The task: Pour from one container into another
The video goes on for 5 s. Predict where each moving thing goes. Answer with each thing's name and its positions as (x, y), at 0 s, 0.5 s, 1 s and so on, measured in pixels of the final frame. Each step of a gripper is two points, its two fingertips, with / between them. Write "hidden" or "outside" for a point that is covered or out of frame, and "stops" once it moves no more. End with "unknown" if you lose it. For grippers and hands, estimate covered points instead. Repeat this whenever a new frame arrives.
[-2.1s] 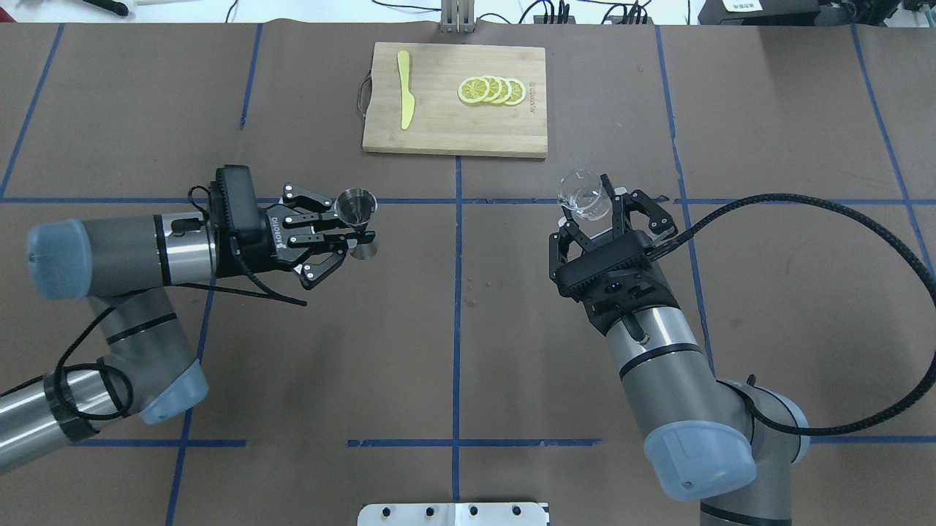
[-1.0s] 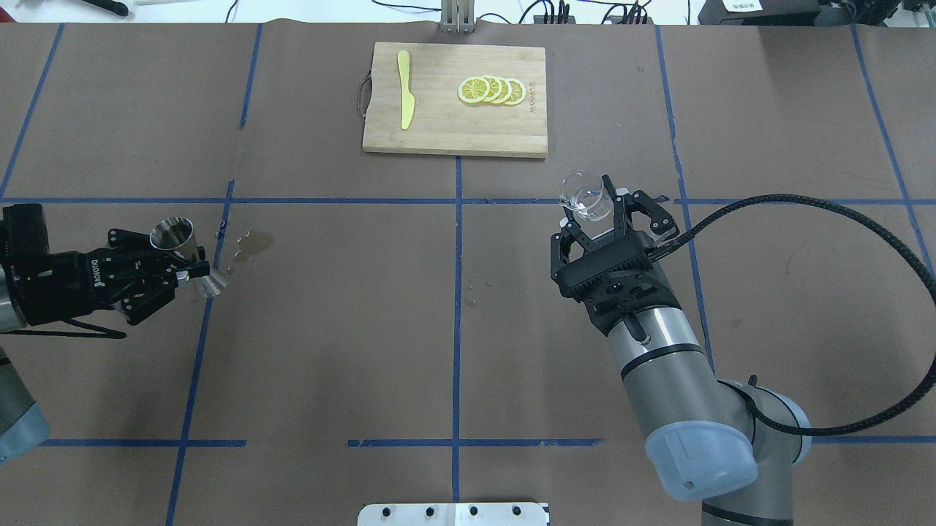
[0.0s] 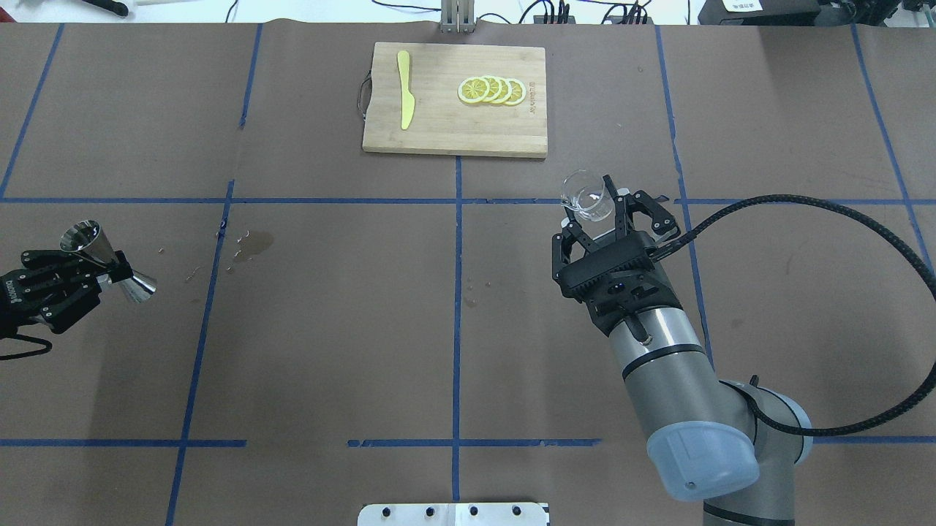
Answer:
steel jigger: (107, 260) (134, 284) (131, 305) (117, 308) (123, 304) (129, 306) (136, 307) (142, 310) (152, 314) stops
robot's left gripper: (129, 259)/(134, 268) (157, 283)/(162, 291) (149, 304)/(156, 310) (132, 306)/(141, 311) (136, 300)/(145, 304) (140, 301)/(150, 306) (147, 302)/(158, 307) (152, 303)/(163, 308) (163, 310)/(174, 315) stops

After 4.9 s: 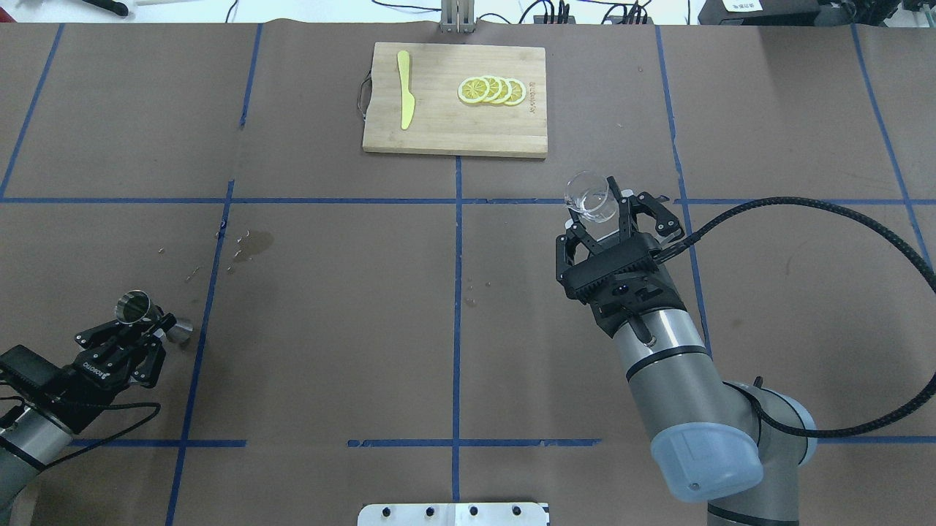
robot's left gripper: (163, 312)/(173, 318) (166, 312)/(176, 318) (169, 312)/(180, 318) (170, 312)/(181, 318) (170, 312)/(181, 318) (170, 313)/(181, 319) (169, 314)/(180, 319) (170, 314)/(180, 320) (167, 313)/(181, 321) (161, 311)/(185, 324) (135, 300)/(181, 324)

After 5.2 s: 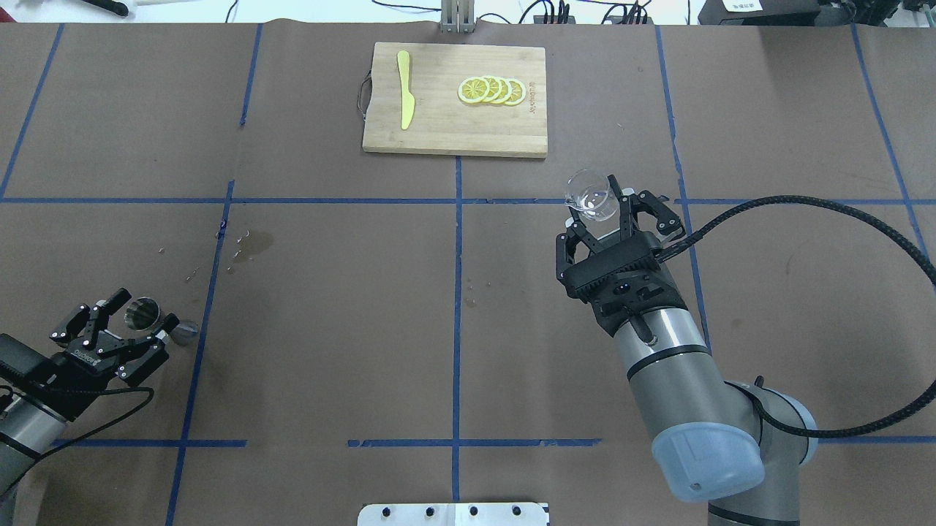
small clear glass cup: (591, 196) (591, 194) (591, 194) (591, 194) (591, 194) (591, 194) (592, 194) (600, 195) (630, 200) (676, 210) (720, 226)
robot's left gripper: (130, 293)/(175, 317) (132, 283)/(177, 306) (118, 253)/(162, 281) (73, 188)/(117, 224) (12, 131)/(62, 158) outside/(21, 157) outside outside outside stops
robot's right gripper: (573, 194)/(608, 175) (573, 193)/(608, 173) (573, 193)/(609, 174) (573, 194)/(608, 174) (573, 194)/(609, 174) (573, 194)/(609, 175) (573, 194)/(609, 175) (572, 192)/(609, 174) (587, 191)/(625, 174) (657, 207)/(695, 194) (698, 221)/(735, 210)

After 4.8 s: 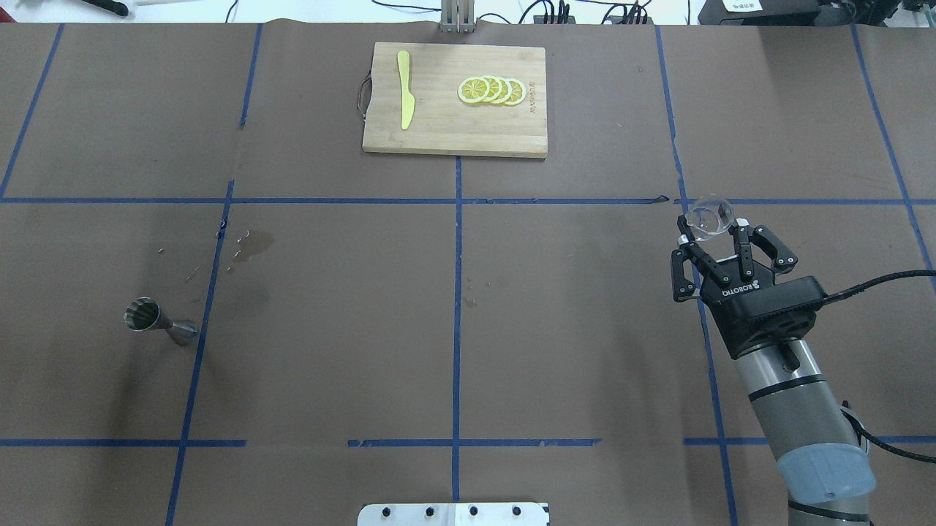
small clear glass cup: (708, 219) (721, 238) (723, 259) (725, 271) (726, 280) (729, 286) (728, 290) stops
robot's right gripper: (682, 212)/(719, 201) (703, 235)/(737, 225) (703, 256)/(733, 249) (703, 267)/(733, 262) (705, 275)/(734, 271) (708, 281)/(736, 278) (705, 288)/(733, 284) (703, 290)/(731, 286) (693, 295)/(741, 289) (696, 289)/(749, 282) (698, 267)/(755, 261)

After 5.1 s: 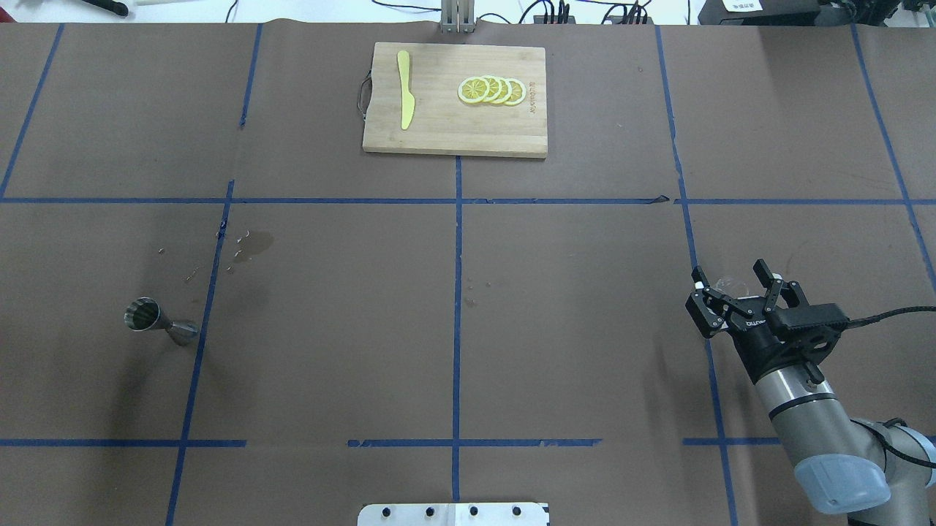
robot's right gripper: (698, 265)/(755, 259) (706, 222)/(763, 215) (807, 163)/(867, 152) outside outside outside outside outside outside outside outside

